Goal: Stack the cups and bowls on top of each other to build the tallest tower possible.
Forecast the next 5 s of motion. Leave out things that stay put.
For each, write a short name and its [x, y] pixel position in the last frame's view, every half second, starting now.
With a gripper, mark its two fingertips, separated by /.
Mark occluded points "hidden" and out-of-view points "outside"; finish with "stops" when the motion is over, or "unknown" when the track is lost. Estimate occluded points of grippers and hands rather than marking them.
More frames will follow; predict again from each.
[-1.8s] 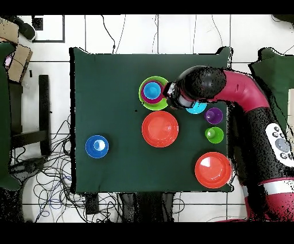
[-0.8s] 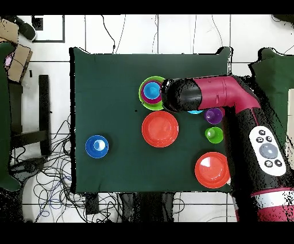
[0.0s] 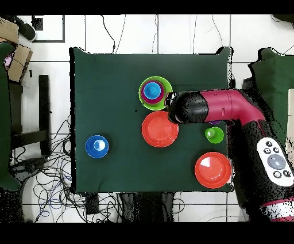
gripper: [176, 99]/[185, 102] [178, 105]/[187, 107] [173, 111]/[182, 113] [175, 112]/[184, 115] [180, 101]/[189, 105] [178, 78]/[187, 82] [175, 70]/[184, 74] [189, 77]/[197, 81] [199, 83]/[206, 88] [191, 81]/[198, 86] [187, 82]/[195, 86]

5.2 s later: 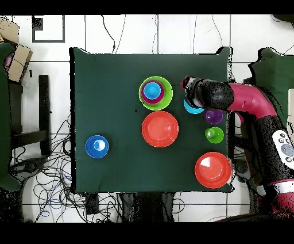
gripper: [186, 82]/[194, 87] [186, 81]/[193, 85] [177, 77]/[185, 80] [173, 76]/[181, 79] [174, 76]/[182, 80] [183, 82]/[190, 85] [193, 87]/[201, 91] [189, 88]/[197, 91] [187, 89]/[194, 92] [186, 90]/[193, 93] [184, 91]/[191, 94]

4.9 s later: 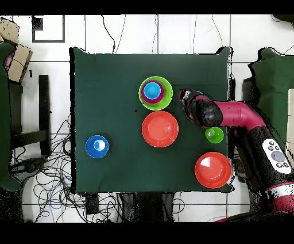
light blue bowl: [196, 102] [196, 102] [196, 102] [194, 105] [195, 104] [198, 102] [199, 102] [200, 105] hidden [194, 99] [180, 94]
gripper: [185, 90]/[192, 94] [183, 93]/[190, 96] [181, 98]/[189, 101] [180, 103]/[187, 106] [182, 103]/[187, 105] [186, 102]/[189, 103] [188, 102]/[189, 102] [188, 102]/[190, 103] [191, 103]/[191, 103] [189, 97]/[189, 97] [173, 89]/[173, 89]

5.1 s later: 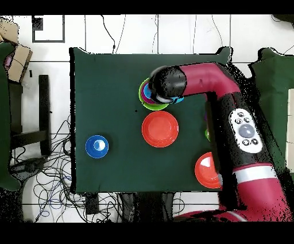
light blue bowl: [173, 91] [153, 89] hidden hidden hidden [163, 87] [166, 92] [168, 93] [166, 94] [164, 93] [161, 88]
gripper: [163, 86]/[163, 86] [142, 85]/[142, 85] [142, 83]/[142, 83] [159, 85]/[159, 85] [162, 86]/[162, 86] [157, 89]/[157, 89] [161, 93]/[161, 93] [163, 94]/[163, 94] [160, 95]/[160, 95] [157, 94]/[157, 94] [154, 86]/[154, 86]

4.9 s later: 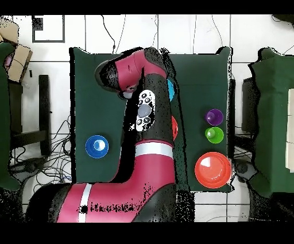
light blue bowl: [162, 91] [159, 83] [159, 81] [158, 79] [154, 79] [153, 79] [154, 81] [157, 82] [158, 84] stops
gripper: [155, 90]/[155, 90] [154, 82]/[154, 82] [154, 81]/[154, 81] [149, 76]/[149, 76] [144, 77]/[144, 77] [143, 77]/[143, 77] [146, 79]/[146, 79] [147, 81]/[147, 81] [146, 81]/[154, 83] stops

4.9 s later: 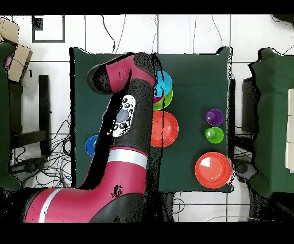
gripper: [148, 81]/[156, 83] [146, 81]/[155, 83] [157, 70]/[167, 75] [171, 67]/[181, 72] [167, 73]/[177, 78] [164, 80]/[173, 85] [163, 88]/[172, 93] [163, 95]/[171, 99] [161, 97]/[169, 101] [160, 97]/[168, 102] [159, 99]/[168, 104]

